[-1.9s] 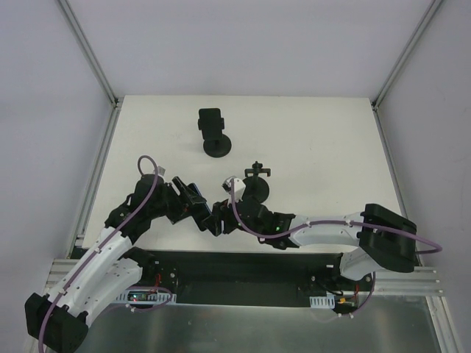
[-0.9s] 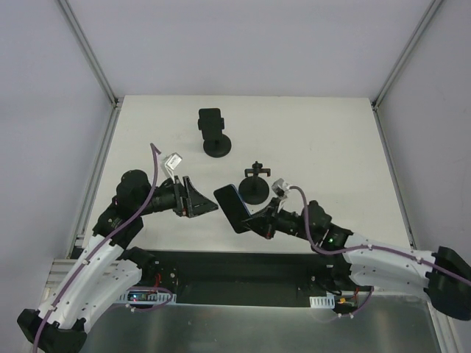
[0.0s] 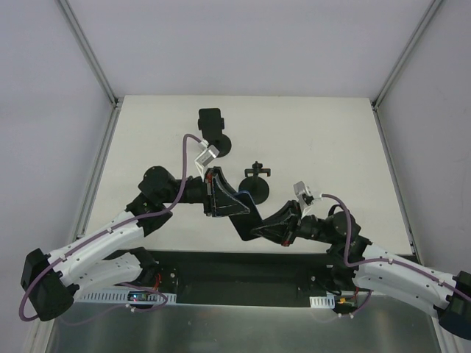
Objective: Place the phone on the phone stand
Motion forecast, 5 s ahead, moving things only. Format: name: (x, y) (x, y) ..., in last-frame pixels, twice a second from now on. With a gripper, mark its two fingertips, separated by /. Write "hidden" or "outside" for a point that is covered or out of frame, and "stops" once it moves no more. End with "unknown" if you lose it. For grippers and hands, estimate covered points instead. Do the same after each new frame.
black phone with blue edge: (246, 216) (245, 212) (219, 199) (215, 208) (223, 199) (227, 195) (242, 189) (253, 184) (259, 184) (265, 186) (264, 184)
black phone stand with round base: (255, 185) (255, 185) (255, 185) (254, 185) (254, 185) (255, 183) (254, 184) (251, 189) (250, 192) (247, 200) (247, 200)
robot's left gripper: (251, 205)/(250, 209) (251, 204)/(251, 205) (223, 188)/(224, 189) (221, 197)/(222, 198) (229, 188)/(230, 189) (233, 186)/(234, 187) (247, 183)/(248, 185) (265, 182)/(265, 184) (274, 184)/(274, 185) (281, 193)/(280, 195) (274, 186)/(273, 188)
robot's right gripper: (251, 228)/(251, 227) (252, 230)/(252, 224) (271, 200)/(293, 191) (264, 181)/(275, 177) (262, 173)/(270, 170) (267, 172)/(272, 170) (267, 171)/(268, 170) (266, 172)/(267, 172) (266, 172)/(266, 172) (262, 176)/(263, 176) (263, 176)/(263, 176)

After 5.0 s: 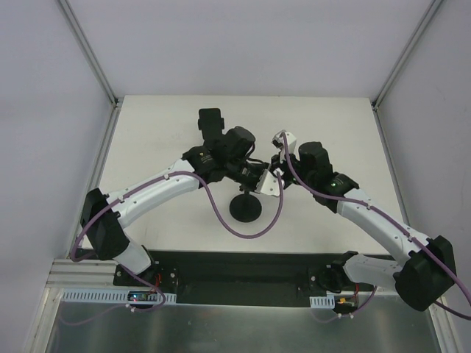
black phone with blue edge: (263, 184) (260, 179) (260, 177) hidden hidden hidden hidden (246, 163) (245, 169) (241, 176) hidden
black phone stand with round base: (247, 200) (252, 196) (255, 192) (257, 192) (250, 183) (244, 174) (245, 176) (245, 179) (245, 184) (242, 189) (241, 190)
robot's left gripper: (273, 186)/(273, 188) (270, 182)/(269, 183) (265, 177)/(265, 179) (264, 169)/(265, 170) (265, 166)/(266, 167) (254, 159)/(255, 160) (252, 159)/(253, 160) (250, 155)/(251, 156) (251, 157)/(257, 162) (237, 146)/(252, 162) (190, 119)/(218, 132)
robot's right gripper: (263, 176)/(264, 176) (265, 174)/(266, 173) (266, 173)/(266, 173) (271, 176)/(272, 176) (261, 188)/(276, 189) (275, 191)/(298, 185) (256, 190)/(256, 190) (254, 188)/(254, 188) (253, 183)/(266, 185) (268, 193)/(289, 186) (234, 173)/(262, 170)

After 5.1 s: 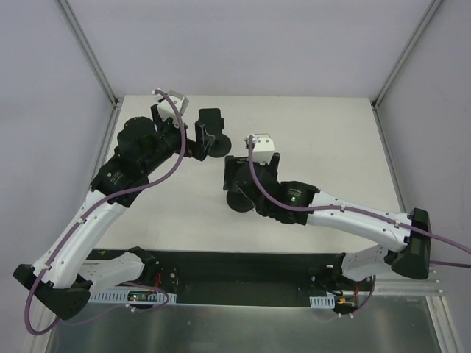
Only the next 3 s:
black phone stand with round base: (241, 190) hidden hidden (258, 154) (254, 139) stops
robot's left gripper: (186, 123)/(214, 136) (176, 129)/(205, 141) (174, 129)/(203, 141) (173, 129)/(202, 140) (172, 129)/(200, 138) (174, 129)/(200, 136) (177, 131)/(202, 138)
robot's right gripper: (228, 170)/(257, 168) (226, 166)/(253, 166) (230, 160)/(252, 160) (248, 128)/(269, 128) (244, 112)/(265, 111) (241, 108)/(267, 106) (260, 112)/(288, 111)

